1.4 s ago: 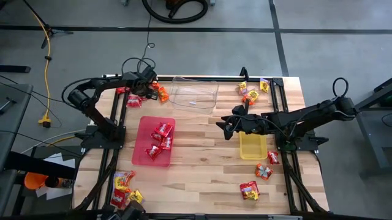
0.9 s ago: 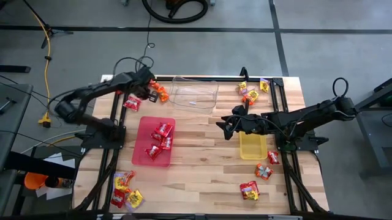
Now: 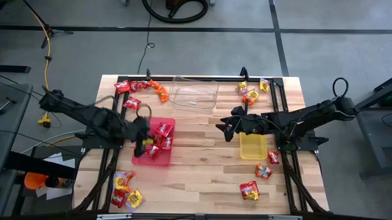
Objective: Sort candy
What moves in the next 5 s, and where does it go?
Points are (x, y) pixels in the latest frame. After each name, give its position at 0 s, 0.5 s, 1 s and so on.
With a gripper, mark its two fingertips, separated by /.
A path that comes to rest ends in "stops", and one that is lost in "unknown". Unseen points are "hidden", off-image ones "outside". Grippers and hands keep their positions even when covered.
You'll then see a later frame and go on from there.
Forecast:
red candy packet: (155, 139) (151, 145) (148, 152) (145, 158) stops
red candy packet: (118, 198) (118, 198) (118, 198) (118, 198) (118, 198) (118, 198) hidden (154, 139) (159, 142) (162, 144) (163, 145)
robot's left gripper: (155, 143)/(155, 143) (150, 147)/(151, 148) (148, 150)/(149, 158) (130, 182)/(134, 189) (119, 194)/(125, 200) (116, 193)/(122, 200) (121, 196)/(121, 197) (154, 147)/(154, 147) (154, 133)/(155, 135) (161, 126)/(164, 134) (172, 108)/(175, 116)
robot's right gripper: (215, 125)/(220, 120) (212, 128)/(216, 122) (212, 128)/(215, 123) (212, 128)/(215, 123) (212, 126)/(216, 120) (213, 125)/(216, 119) (213, 125)/(216, 119) (212, 124)/(215, 118) (211, 126)/(213, 120) (212, 124)/(214, 117) (231, 153)/(234, 146)

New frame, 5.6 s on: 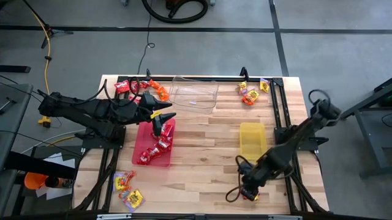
yellow candy packet: (251, 194) (251, 194) hidden (250, 191) (239, 171) (221, 127) (206, 92) (206, 96) (206, 99) stops
robot's right gripper: (248, 193)/(253, 186) (252, 193)/(258, 187) (251, 192)/(259, 186) (252, 190)/(253, 188) (244, 168)/(244, 168) (228, 129)/(228, 129) (208, 85)/(208, 85) (206, 90)/(208, 88) (209, 115)/(213, 109) (226, 160)/(230, 151) (247, 191)/(250, 182)

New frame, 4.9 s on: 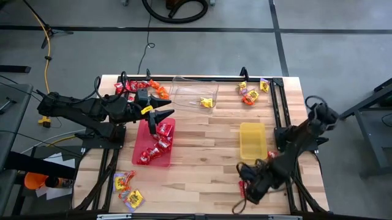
red candy packet: (248, 187) hidden (247, 191) (247, 191) (247, 191) (247, 191) (246, 191) (238, 183) (206, 160) (171, 150) (162, 154)
robot's left gripper: (171, 102)/(174, 110) (171, 102)/(174, 110) (171, 101)/(174, 109) (171, 101)/(174, 109) (171, 101)/(174, 109) (171, 101)/(174, 109) (171, 101)/(174, 109) (171, 100)/(174, 108) (167, 96)/(169, 104) stops
robot's right gripper: (247, 189)/(250, 180) (246, 193)/(248, 184) (237, 174)/(237, 173) (189, 150)/(189, 150) (227, 176)/(227, 173) (247, 203)/(249, 190) (248, 198)/(249, 184) (246, 188)/(246, 183) (208, 155)/(208, 155) (168, 143)/(168, 142) (157, 148)/(158, 145)

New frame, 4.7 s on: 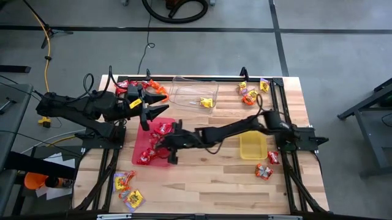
red candy packet: hidden hidden hidden hidden (132, 103) hidden hidden hidden hidden (153, 92) (162, 111)
robot's left gripper: (167, 97)/(169, 105) (167, 97)/(169, 105) (167, 99)/(169, 107) (162, 98)/(168, 104) (135, 95)/(143, 97) (130, 109)/(137, 107) (131, 108)/(136, 103) (133, 107)/(133, 106) (140, 100)/(140, 100) (156, 94)/(156, 94) (160, 116)/(160, 116)
robot's right gripper: (159, 145)/(159, 144) (158, 149)/(159, 141) (181, 145)/(180, 134) (209, 142)/(213, 133) (209, 134)/(214, 126) (210, 131)/(213, 122) (209, 127)/(213, 119) (207, 127)/(212, 119) (206, 125)/(211, 118) stops

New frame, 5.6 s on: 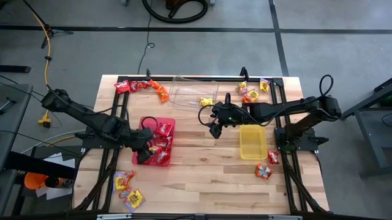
red candy packet: (143, 85) (143, 85) hidden (143, 85) hidden hidden hidden (151, 123) hidden hidden (147, 137)
robot's left gripper: (152, 153)/(152, 153) (149, 152)/(151, 156) (156, 98)/(162, 103) (135, 83)/(143, 84) (141, 85)/(147, 86) (145, 87)/(146, 87) (152, 82)/(152, 82) (149, 121)/(149, 121) (145, 140)/(145, 140) (145, 135)/(148, 141) (166, 121)/(169, 127)
robot's right gripper: (206, 124)/(210, 116) (205, 125)/(210, 117) (202, 119)/(206, 111) (203, 117)/(208, 109) (203, 117)/(208, 109) (203, 116)/(208, 108) (203, 115)/(208, 108) (203, 115)/(209, 107) (203, 116)/(208, 108) (207, 125)/(210, 117) (265, 170)/(268, 160)

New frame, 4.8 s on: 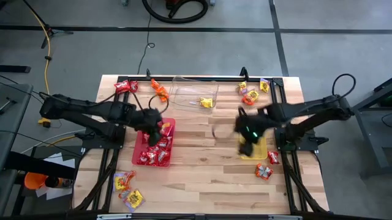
red candy packet: (273, 158) hidden hidden hidden hidden (244, 133) (190, 150) (158, 152) (159, 149) stops
robot's left gripper: (162, 127)/(165, 134) (166, 121)/(169, 127) (166, 121)/(169, 127) (166, 121)/(170, 126) (165, 123)/(168, 128) (163, 104)/(165, 109) (163, 104)/(165, 109) (164, 102)/(166, 108) (163, 99)/(166, 104) (161, 94)/(164, 98) (152, 88)/(158, 92)
robot's right gripper: (241, 156)/(245, 149) (280, 173)/(282, 163) (273, 166)/(275, 157) (271, 163)/(273, 154) (276, 165)/(276, 164) (242, 133)/(242, 133) (189, 152)/(189, 152) (155, 153)/(155, 153) (158, 151)/(157, 142) (198, 150)/(194, 142) (213, 121)/(217, 113)

